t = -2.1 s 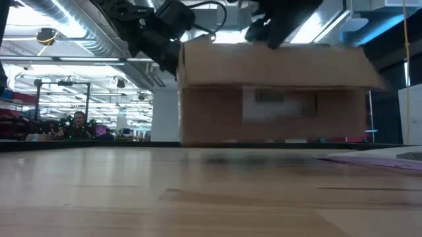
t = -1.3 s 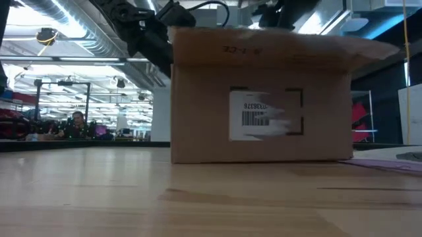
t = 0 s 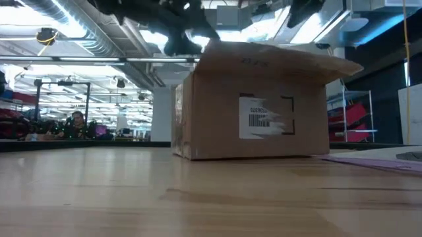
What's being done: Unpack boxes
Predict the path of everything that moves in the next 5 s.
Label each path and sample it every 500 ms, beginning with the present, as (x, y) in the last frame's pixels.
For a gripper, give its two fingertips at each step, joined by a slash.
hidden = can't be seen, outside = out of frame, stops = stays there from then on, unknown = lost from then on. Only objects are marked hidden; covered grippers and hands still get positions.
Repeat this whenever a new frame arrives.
brown cardboard box: (254, 103) (254, 103) (254, 103) (254, 103) (254, 103) (254, 103) (254, 103) (254, 102) (254, 102) (255, 99) (242, 98)
robot's left gripper: (206, 51)/(220, 38) (192, 54)/(206, 34) (132, 102)/(141, 101) (146, 97)/(147, 97) (146, 110)/(147, 110) (163, 103)/(163, 103) (145, 110)/(145, 110) (148, 106)/(148, 106) (169, 95)/(169, 95) (164, 107)/(164, 107) (163, 109)/(163, 109)
robot's right gripper: (291, 15)/(289, 28) (292, 32)/(296, 39) (320, 84)/(325, 81) (325, 102)/(325, 102) (328, 114)/(328, 114) (318, 105)/(318, 105) (317, 106)/(317, 106) (315, 107)/(315, 107) (316, 101)/(316, 101) (324, 99)/(324, 99) (319, 95)/(319, 95)

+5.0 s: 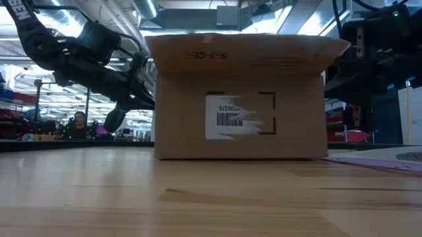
brown cardboard box: (242, 98) (222, 96) (222, 96) (222, 96) (222, 96) (223, 96) (224, 96) (226, 96) (240, 98) (263, 98) (264, 97)
purple and white flat packet: (386, 159) (386, 159) (386, 159) (386, 159) (386, 159) (386, 159) (386, 159) (386, 159) (387, 157) (390, 152) (390, 150)
robot's left gripper: (163, 109)/(163, 109) (163, 107)/(163, 107) (173, 71)/(173, 66) (172, 87)/(174, 64) (179, 73)/(177, 53) (193, 79)/(193, 70) (186, 94)/(183, 87) (186, 95)/(184, 88) (187, 103)/(186, 97) stops
robot's right gripper: (319, 95)/(319, 95) (308, 46)/(308, 46) outside/(272, 4) (250, 40)/(245, 51) (235, 67)/(234, 73) (233, 72)/(233, 79) (238, 76)/(238, 83) (245, 95)/(244, 101) (257, 80)/(255, 86) (288, 78)/(283, 84) (290, 58)/(286, 65)

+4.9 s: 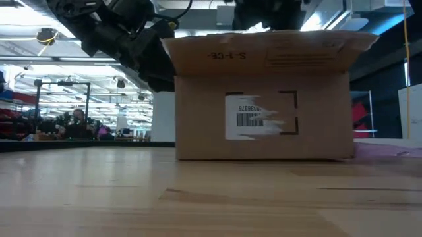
brown cardboard box: (264, 97) (262, 96) (260, 96) (259, 95) (260, 96) (263, 97) (261, 96) (259, 95) (251, 96) (228, 97) (206, 99)
robot's left gripper: (189, 101)/(188, 94) (189, 102)/(188, 95) (189, 102)/(188, 95) (189, 102)/(189, 95) (189, 102)/(189, 95) (189, 101)/(189, 94) (189, 102)/(189, 94) (188, 102)/(189, 95) (188, 102)/(189, 95) (187, 104)/(189, 97) (202, 70)/(206, 57)
robot's right gripper: (290, 62)/(285, 69) (290, 42)/(287, 51) (273, 47)/(270, 57) (270, 67)/(267, 74) (278, 75)/(274, 82) (286, 67)/(282, 75) (294, 47)/(292, 56) (343, 62)/(338, 69) (347, 98)/(343, 101) (294, 110)/(296, 115) (289, 111)/(291, 116)

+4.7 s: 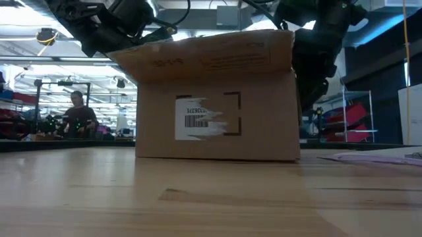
brown cardboard box: (215, 98) (200, 99) (185, 100) (184, 104) (181, 115) (177, 110) (176, 107) (176, 105) stops
robot's left gripper: (187, 104)/(189, 97) (204, 70)/(207, 62) (194, 60)/(206, 66) (163, 87)/(175, 98) (156, 86)/(165, 100) (151, 74)/(159, 88) (151, 64)/(159, 76) (149, 61)/(155, 74) (145, 55)/(151, 66) (170, 59)/(177, 67) (175, 83)/(174, 85)
robot's right gripper: (292, 110)/(295, 116) (290, 111)/(292, 116) (284, 108)/(286, 114) (284, 107)/(286, 113) (284, 107)/(286, 113) (284, 107)/(285, 113) (283, 75)/(283, 83) (270, 12)/(268, 27) (228, 58)/(228, 64) (222, 60)/(222, 63) (223, 63)/(223, 63)

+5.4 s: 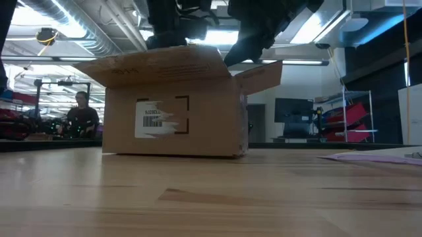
brown cardboard box: (175, 104) (175, 104) (166, 104) (152, 103) (152, 103) (155, 105) (161, 104) (169, 97) (175, 93) (175, 100) (195, 101)
robot's left gripper: (181, 86)/(181, 86) (171, 89)/(169, 89) (159, 91)/(155, 90) (148, 90)/(143, 90) (148, 90)/(143, 90) (146, 89)/(141, 88) (144, 75)/(139, 74) (137, 74)/(132, 73) (137, 66)/(134, 66) (123, 84)/(121, 85) (121, 94)/(123, 95)
robot's right gripper: (225, 65)/(225, 65) (225, 66)/(225, 66) (241, 84)/(241, 84) (247, 83)/(247, 83) (217, 79)/(216, 83) (223, 92)/(222, 96) (227, 95)/(226, 99) (235, 100)/(233, 104) (243, 105)/(240, 108) stops

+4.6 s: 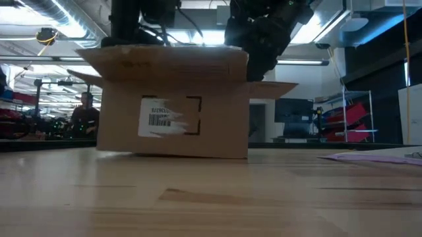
brown cardboard box: (175, 102) (200, 101) (226, 101) (247, 100) (252, 104) (261, 103) (267, 89) (277, 75) (272, 81) (266, 90) (265, 90)
robot's left gripper: (123, 88)/(121, 89) (124, 94)/(126, 94) (141, 99)/(148, 96) (153, 93)/(161, 89) (158, 105)/(163, 100) (165, 104)/(167, 100) (179, 96)/(179, 96) (196, 105)/(196, 105) (203, 91)/(203, 91) (200, 50)/(203, 42) outside
robot's right gripper: (240, 103)/(238, 107) (243, 105)/(241, 108) (248, 110)/(245, 113) (223, 97)/(222, 101) (201, 90)/(201, 91) (193, 92)/(193, 92) (186, 84)/(186, 84) (186, 96)/(186, 96) (181, 89)/(181, 89) (206, 61)/(205, 63) (279, 37)/(272, 45)

